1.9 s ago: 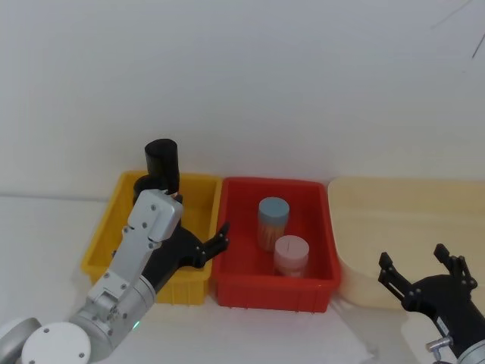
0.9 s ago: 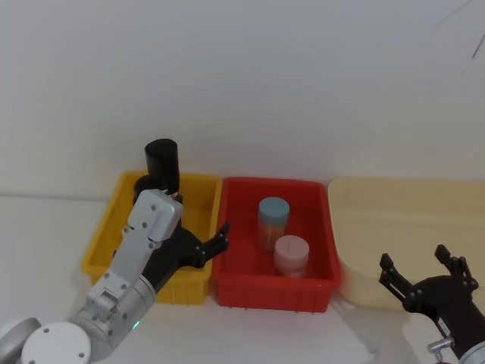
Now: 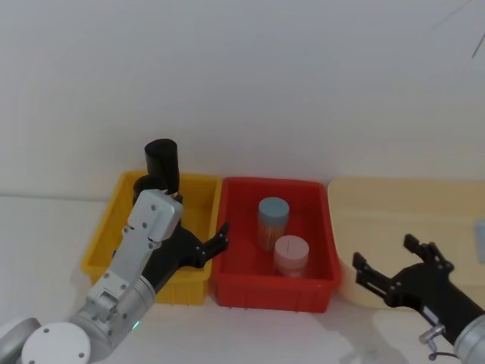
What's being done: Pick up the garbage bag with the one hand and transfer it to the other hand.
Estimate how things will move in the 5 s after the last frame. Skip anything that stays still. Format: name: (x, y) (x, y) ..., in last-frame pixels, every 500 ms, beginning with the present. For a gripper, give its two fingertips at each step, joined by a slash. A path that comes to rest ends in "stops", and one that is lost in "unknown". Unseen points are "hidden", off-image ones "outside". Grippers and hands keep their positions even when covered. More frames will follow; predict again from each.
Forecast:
pink-lidded toothpick jar: (291, 260) (291, 260) (291, 260) (291, 260) (291, 260) (298, 246) (309, 221) (320, 197) (358, 169) (387, 183) (388, 222)
right gripper: (357, 256)/(408, 238) (318, 262)/(365, 237) (291, 259)/(337, 232) (273, 257)/(319, 230) (271, 256)/(315, 230) (278, 239)/(320, 216) (291, 211)/(330, 191) (303, 183)/(341, 167) (341, 154)/(380, 140) (370, 168)/(409, 156) (369, 199)/(412, 185)

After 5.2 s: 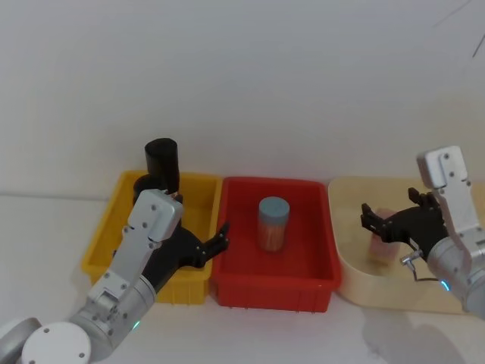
pink-lidded toothpick jar: (385, 236) (396, 234) (390, 232) stops
black garbage bag roll: (152, 223) (152, 223) (152, 223) (152, 223) (152, 223) (152, 223) (153, 220) (154, 216) (157, 200) (176, 147) (221, 131)
left gripper: (180, 197)/(227, 225) (180, 197)/(227, 225) (184, 204)/(231, 235) (153, 207)/(202, 238) (117, 193)/(167, 226) (114, 182)/(159, 214) (124, 176)/(165, 207) (137, 171)/(171, 202) (149, 156)/(179, 183) (167, 109)/(196, 122) (212, 92)/(240, 105)

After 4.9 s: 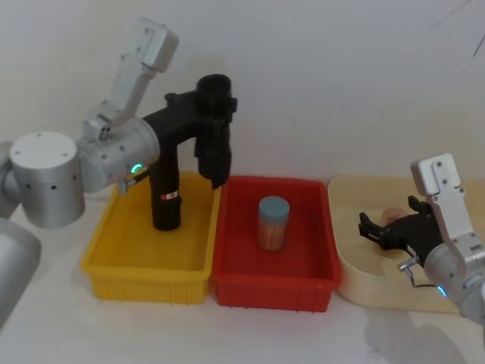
black garbage bag roll: (214, 130) (248, 138) (259, 142) (264, 143) (265, 143) (265, 143) (265, 143) (265, 143) (268, 147) (313, 148) (361, 160)
left gripper: (205, 90)/(233, 103) (241, 98)/(268, 111) (252, 102)/(280, 115) (257, 103)/(284, 116) (258, 103)/(285, 117) (258, 103)/(286, 117) (258, 103)/(286, 117) (258, 103)/(286, 117) (259, 103)/(289, 118) (261, 103)/(293, 121) (259, 102)/(297, 122)
right gripper: (363, 216)/(411, 199) (363, 216)/(411, 199) (350, 210)/(398, 192) (315, 202)/(360, 181) (278, 193)/(320, 171) (257, 183)/(296, 159) (244, 171)/(282, 151) (233, 160)/(270, 143) (244, 162)/(274, 148) (292, 161)/(321, 149) (342, 163)/(376, 153)

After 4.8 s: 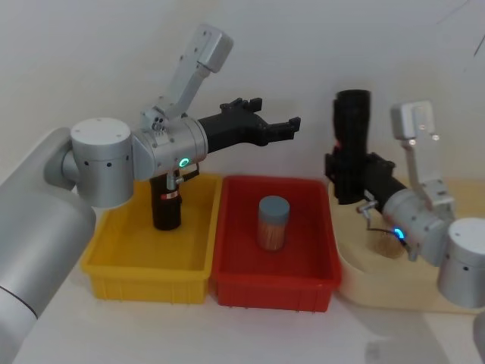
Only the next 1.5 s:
black garbage bag roll: (351, 146) (376, 180) (402, 214) (422, 240)
right gripper: (328, 158)/(359, 148) (363, 170)/(401, 161) (397, 181)/(443, 173) (424, 190)/(477, 184)

